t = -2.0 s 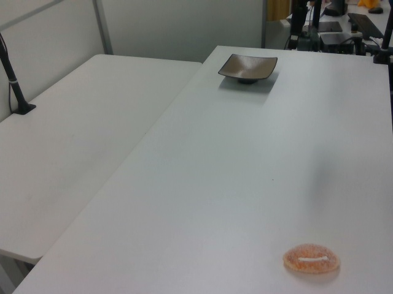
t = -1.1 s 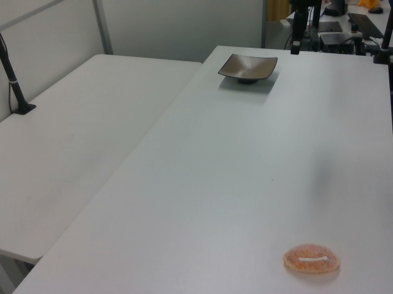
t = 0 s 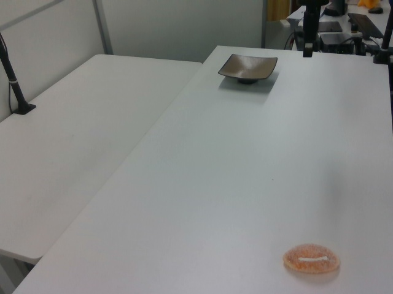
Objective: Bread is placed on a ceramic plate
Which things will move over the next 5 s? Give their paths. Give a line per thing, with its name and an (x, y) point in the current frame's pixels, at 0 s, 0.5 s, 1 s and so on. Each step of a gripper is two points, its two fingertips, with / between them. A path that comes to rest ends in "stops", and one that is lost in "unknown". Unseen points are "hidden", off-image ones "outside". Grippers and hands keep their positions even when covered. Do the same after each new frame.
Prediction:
oval bread roll: (311, 258) (311, 258) (311, 258) (311, 258) (311, 258) (311, 259) (310, 255) (303, 238) (301, 176) (306, 102) (308, 64)
gripper: (308, 48)/(307, 58) (311, 86)/(318, 101) (310, 143)/(315, 165) (305, 199)/(311, 226) (310, 232)/(315, 262) (309, 242)/(314, 273) (313, 255)/(317, 274) (310, 255)/(311, 263) (299, 181)/(298, 186) (307, 106)/(307, 109) (311, 71)/(312, 73)

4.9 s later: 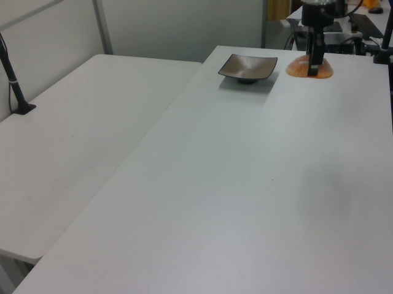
oval bread roll: (309, 67) (299, 55) (273, 51) (252, 49) (247, 54) (248, 62) (247, 67) stops
gripper: (311, 75)/(312, 77) (301, 61)/(302, 63) (274, 56)/(274, 58) (253, 53)/(252, 55) (249, 56)/(248, 59) (251, 64)/(249, 68) (254, 62)/(250, 73) (253, 52)/(248, 66) (256, 20)/(249, 33) (279, 6)/(272, 12) (305, 21)/(294, 23)

